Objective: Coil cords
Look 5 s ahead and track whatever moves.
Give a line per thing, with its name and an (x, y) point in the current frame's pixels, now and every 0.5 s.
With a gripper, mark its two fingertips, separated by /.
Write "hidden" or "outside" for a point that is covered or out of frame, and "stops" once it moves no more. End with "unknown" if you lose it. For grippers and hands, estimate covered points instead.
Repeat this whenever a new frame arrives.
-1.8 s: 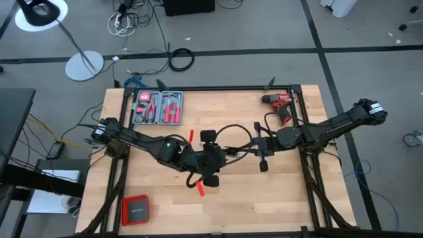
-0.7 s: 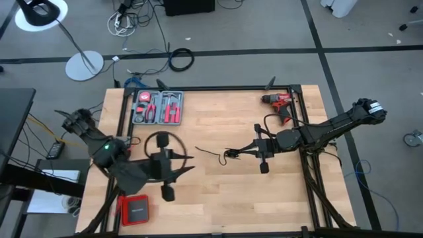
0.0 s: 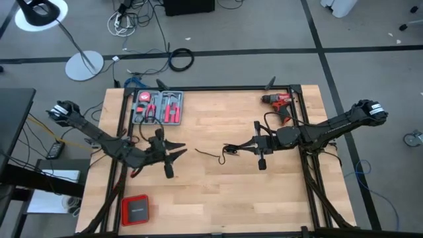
black cord spool: (231, 149) (227, 142) (225, 134) (224, 128) (225, 126) (225, 126) (225, 126) (225, 125) (222, 123) (221, 127) (223, 135)
robot's left gripper: (186, 145)/(187, 150) (190, 143)/(192, 147) (206, 146)/(207, 150) (209, 138)/(213, 144) (211, 135)/(215, 141) (213, 137)/(216, 143) (213, 135)/(215, 140) (215, 138)/(215, 139) (222, 140)/(223, 141) stops
robot's right gripper: (238, 148)/(238, 148) (235, 145)/(235, 145) (231, 133)/(231, 133) (231, 127)/(231, 127) (231, 127)/(231, 127) (231, 127)/(231, 127) (231, 127)/(231, 127) (231, 127)/(231, 127) (227, 125)/(227, 125) (229, 124)/(229, 124) (231, 137)/(231, 137)

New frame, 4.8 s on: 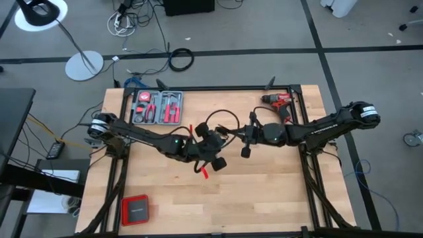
black cord spool: (221, 132) (225, 139) (228, 145) (231, 149) (233, 145) (233, 143) (233, 141) stops
robot's left gripper: (225, 141)/(225, 141) (220, 145)/(220, 145) (222, 145)/(222, 146) (220, 146)/(221, 151) (218, 148)/(219, 153) (213, 157)/(214, 161) (212, 157)/(214, 161) (211, 155)/(214, 159) (211, 153)/(213, 157) (212, 154)/(212, 154) (214, 152)/(214, 152)
robot's right gripper: (230, 132)/(230, 132) (233, 143)/(233, 143) (238, 147)/(238, 147) (238, 147)/(238, 147) (241, 144)/(241, 144) (241, 142)/(241, 142) (241, 138)/(241, 138) (241, 138)/(241, 138) (241, 138)/(241, 138) (241, 138)/(241, 138) (238, 136)/(238, 136)

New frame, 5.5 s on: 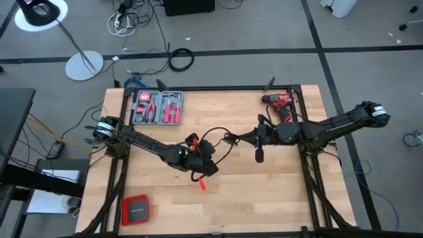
black cord spool: (230, 139) (227, 136) (225, 132) (225, 130) (225, 133) (226, 136) (226, 136) (225, 135) (226, 137) (228, 139) (230, 141)
robot's left gripper: (212, 148)/(212, 148) (219, 142)/(219, 142) (220, 146)/(220, 146) (224, 143)/(224, 143) (229, 142)/(229, 142) (231, 142)/(231, 142) (233, 142)/(233, 142) (234, 141)/(234, 141) (234, 142)/(234, 142) (235, 144)/(236, 145) (237, 145)/(237, 146)
robot's right gripper: (239, 137)/(239, 137) (235, 134)/(235, 134) (232, 130)/(232, 130) (232, 129)/(232, 129) (233, 134)/(233, 134) (234, 134)/(234, 134) (234, 134)/(234, 134) (232, 132)/(232, 132) (232, 134)/(232, 134) (233, 137)/(233, 137) (233, 138)/(233, 138)

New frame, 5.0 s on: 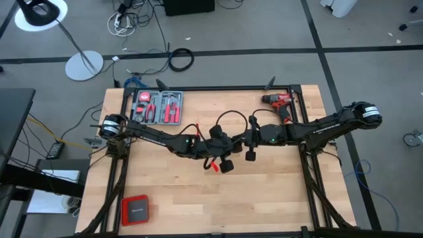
black cord spool: (230, 141) (237, 123) stops
robot's left gripper: (237, 145)/(237, 146) (237, 147)/(237, 147) (232, 144)/(233, 148) (225, 136)/(228, 143) (227, 124)/(229, 130) (227, 120)/(229, 122) (226, 118)/(228, 120) (227, 125)/(229, 127) (226, 121)/(228, 125) (218, 119)/(220, 123) (220, 125)/(222, 129)
robot's right gripper: (233, 138)/(233, 138) (233, 140)/(233, 140) (240, 139)/(241, 132) (245, 127)/(248, 121) (246, 121)/(248, 118) (246, 121)/(248, 118) (240, 121)/(241, 119) (235, 123)/(236, 120) (240, 115)/(242, 113) (241, 114)/(243, 111) (240, 123)/(242, 120)

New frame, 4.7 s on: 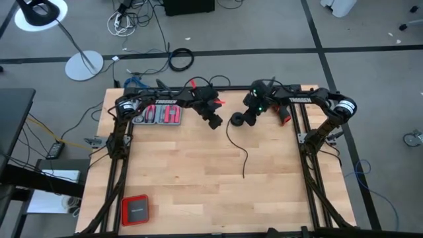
black cord spool: (237, 119) (235, 121) (234, 122) (232, 127) (229, 134) stops
robot's left gripper: (218, 122)/(220, 125) (220, 124)/(222, 127) (222, 122)/(225, 125) (222, 123)/(225, 126) (221, 135)/(224, 137) (219, 135)/(222, 137) (220, 139)/(223, 141) (221, 138)/(224, 140) (224, 136)/(227, 139) stops
robot's right gripper: (242, 119)/(244, 116) (242, 120)/(243, 117) (238, 121)/(239, 118) (237, 125)/(237, 122) (234, 134)/(234, 130) (234, 132)/(234, 128) (238, 137)/(239, 135) (235, 136)/(235, 134) (235, 138)/(235, 136) stops

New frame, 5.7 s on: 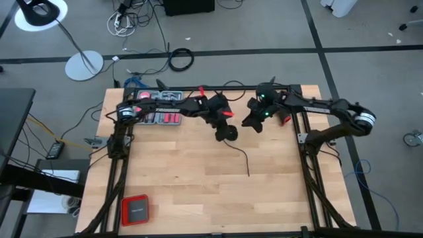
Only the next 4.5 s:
black cord spool: (231, 134) (234, 131) (238, 135) (242, 141) (244, 142) (245, 142) (244, 142) (244, 142) (244, 142) (239, 141)
robot's left gripper: (230, 132)/(230, 132) (232, 127)/(233, 127) (237, 133)/(237, 133) (239, 143)/(239, 143) (242, 145)/(242, 145) (242, 145)/(242, 145) (242, 144)/(242, 144) (242, 144)/(242, 144) (242, 144)/(242, 144) (237, 144)/(237, 144)
robot's right gripper: (242, 126)/(243, 123) (247, 126)/(248, 123) (244, 135)/(244, 131) (243, 142)/(242, 139) (245, 143)/(246, 138) (243, 143)/(244, 136) (241, 139)/(242, 132) (239, 141)/(240, 135) (236, 139)/(237, 138) (244, 145)/(244, 145)

